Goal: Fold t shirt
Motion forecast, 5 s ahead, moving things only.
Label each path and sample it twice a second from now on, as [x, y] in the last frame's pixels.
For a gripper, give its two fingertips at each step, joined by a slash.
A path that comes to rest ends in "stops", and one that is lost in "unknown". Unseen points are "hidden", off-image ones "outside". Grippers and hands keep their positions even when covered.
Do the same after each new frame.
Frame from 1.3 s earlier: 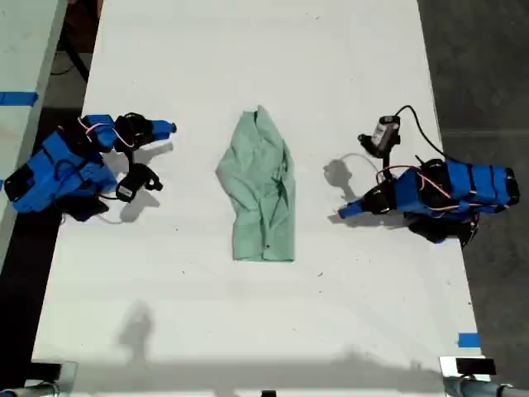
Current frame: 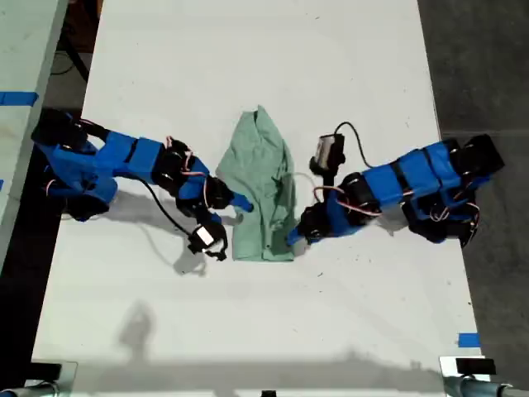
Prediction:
green shirt: [260, 187] [258, 188] [256, 191] [256, 197] [256, 188] [255, 175] stops
robot's left gripper: [229, 223]/[249, 214] [229, 241]/[252, 236] [238, 242]/[239, 242] [232, 246]/[232, 246] [236, 158]/[236, 158] [219, 93]/[248, 61] [180, 95]/[181, 94] [182, 184]/[182, 184] [185, 177]/[189, 175] stops
robot's right gripper: [306, 238]/[294, 237] [304, 240]/[277, 239] [289, 244]/[281, 244] [292, 260]/[291, 260] [284, 192]/[284, 192] [320, 118]/[292, 105] [360, 157]/[360, 157] [360, 220]/[359, 220] [357, 217]/[356, 219] stops

